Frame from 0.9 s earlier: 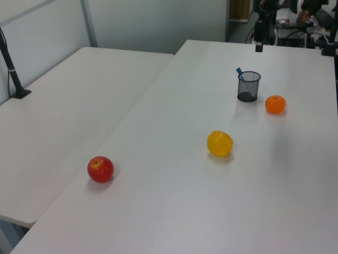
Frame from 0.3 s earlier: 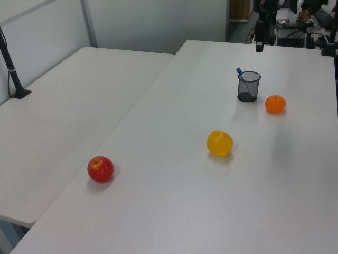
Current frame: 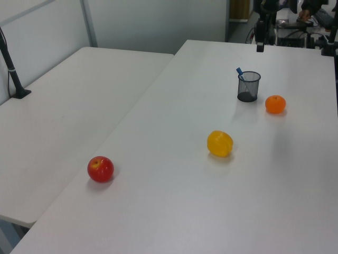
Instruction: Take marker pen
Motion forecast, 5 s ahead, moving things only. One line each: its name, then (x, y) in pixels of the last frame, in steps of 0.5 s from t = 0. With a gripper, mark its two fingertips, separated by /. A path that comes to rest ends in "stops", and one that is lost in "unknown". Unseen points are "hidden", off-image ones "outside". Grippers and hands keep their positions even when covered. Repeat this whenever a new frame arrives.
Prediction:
blue and white marker pen: (246, 83) (246, 83) (246, 83) (246, 83) (246, 83) (246, 82) (246, 81) (245, 72) (244, 54) (247, 64) (252, 78)
gripper: (265, 40)/(260, 51) (270, 34)/(265, 44) (257, 40)/(250, 50) (247, 53)/(238, 63) (244, 68)/(237, 75) (241, 71)/(238, 74) (240, 71)/(238, 73) (238, 59)/(236, 61) (237, 36)/(235, 38) (236, 45)/(234, 46) (241, 66)/(240, 68)

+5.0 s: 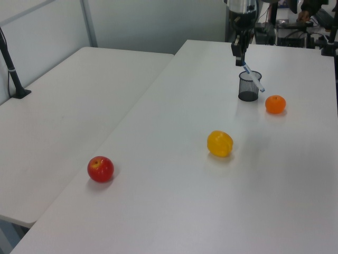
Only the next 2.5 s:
blue and white marker pen: (251, 76) (253, 97) (245, 118) (243, 122) (251, 108) (251, 107)
gripper: (241, 64)/(239, 66) (241, 86)/(240, 88) (234, 107)/(233, 109) (236, 101)/(231, 111) (236, 95)/(228, 107) (252, 59)/(245, 71)

